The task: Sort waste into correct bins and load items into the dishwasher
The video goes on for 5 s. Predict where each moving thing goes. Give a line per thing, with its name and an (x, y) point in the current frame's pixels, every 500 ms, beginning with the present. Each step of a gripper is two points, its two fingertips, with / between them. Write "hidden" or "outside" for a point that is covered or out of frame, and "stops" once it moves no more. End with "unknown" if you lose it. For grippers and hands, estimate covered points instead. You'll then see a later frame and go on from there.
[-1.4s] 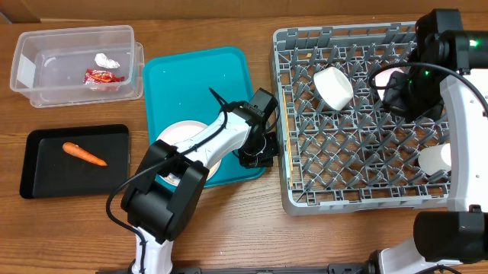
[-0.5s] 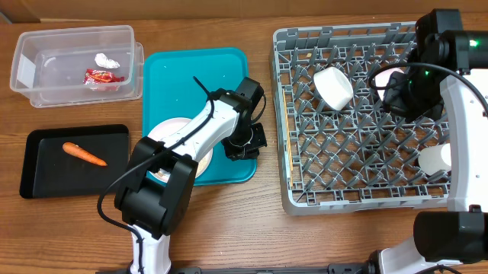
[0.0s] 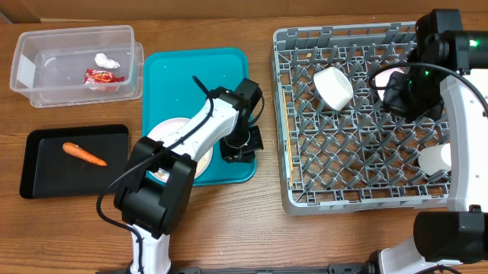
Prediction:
pale pink plate: (178, 151) (178, 151) (178, 151) (178, 151) (177, 149) (174, 144) (164, 142) (151, 143) (134, 144) (103, 148) (90, 148)
rice and peanut scraps: (178, 160) (178, 160) (178, 160) (178, 160) (177, 159) (174, 155) (164, 153) (151, 153) (134, 155) (104, 159) (89, 162)
robot's left gripper: (248, 161)/(249, 161) (224, 160)/(229, 160) (210, 138)/(227, 137) (199, 135)/(214, 132) (203, 142)/(212, 141) (206, 139)/(207, 138) (200, 129)/(201, 129) (193, 129)/(193, 129) (163, 129)/(164, 129) (133, 129)/(134, 129) (118, 124)/(118, 124)

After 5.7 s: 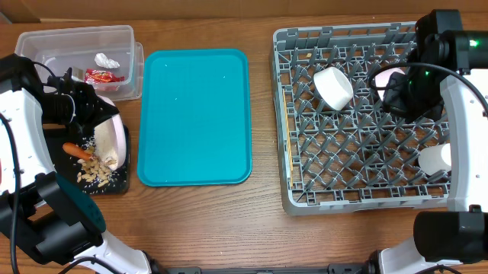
pale pink plate: (106, 134) (111, 130) (113, 128) (102, 128) (94, 128) (99, 127) (142, 124) (206, 118) (205, 120) stops
robot's left gripper: (119, 111)/(119, 111) (123, 107)/(123, 107) (122, 107)/(122, 107) (105, 114)/(105, 114) (94, 109)/(94, 109) (96, 110)/(96, 110) (155, 94)/(155, 94) (237, 120)/(238, 120) (212, 116)/(233, 119) (101, 122)/(137, 102) (87, 129)/(121, 104)
robot's right gripper: (394, 114)/(395, 114) (394, 114)/(395, 114) (394, 114)/(395, 114) (393, 114)/(393, 114) (393, 114)/(393, 114) (393, 114)/(393, 114) (392, 112)/(393, 112) (392, 112)/(393, 112) (391, 111)/(395, 112) (328, 73)/(348, 77) (228, 109)/(250, 102)

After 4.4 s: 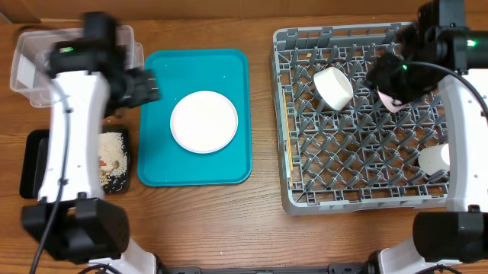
pale pink plate: (204, 122) (204, 122) (204, 122) (204, 134) (288, 59) hidden hidden hidden (461, 38) stops
robot's left gripper: (115, 114)/(152, 99) (87, 129)/(121, 105) stops
robot's right gripper: (355, 80)/(372, 86) (233, 105)/(256, 98) (229, 121)/(245, 118) (238, 130)/(239, 130) (301, 58)/(301, 58) (476, 56)/(476, 56) outside outside (470, 56)/(471, 57) (466, 62)/(466, 62) (472, 60)/(472, 60)

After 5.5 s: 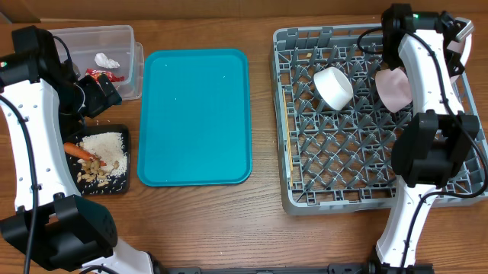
pale pink plate: (456, 49) (416, 56) hidden (415, 54) hidden hidden hidden (415, 54) stops
robot's left gripper: (86, 128)/(120, 103) (86, 128)/(121, 103) (87, 129)/(121, 104) (92, 124)/(126, 100) (149, 116)/(188, 114) (133, 142)/(173, 135) (115, 134)/(161, 130) (116, 177)/(160, 166) stops
robot's right gripper: (463, 72)/(463, 72) (419, 78)/(436, 81) (429, 78)/(451, 85) (407, 60)/(441, 76) (354, 66)/(390, 75) (361, 74)/(400, 85) (345, 86)/(386, 93) (352, 137)/(393, 143) (350, 147)/(390, 153) (348, 149)/(388, 155) (350, 149)/(387, 149)

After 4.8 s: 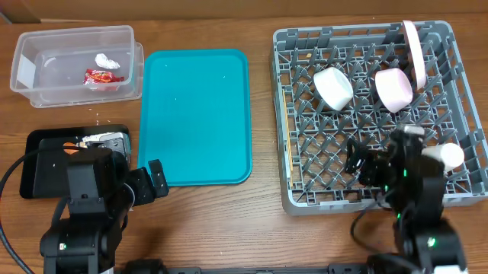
robot's left gripper: (117, 177)/(160, 166) (117, 177)/(160, 166) (117, 177)/(160, 166) (117, 177)/(160, 166) (117, 177)/(160, 166) (117, 182)/(160, 171) (119, 166)/(159, 157) (121, 162)/(162, 156) (126, 164)/(166, 159) stops
robot's right gripper: (350, 142)/(388, 145) (365, 150)/(405, 151) (362, 153)/(404, 153) stops

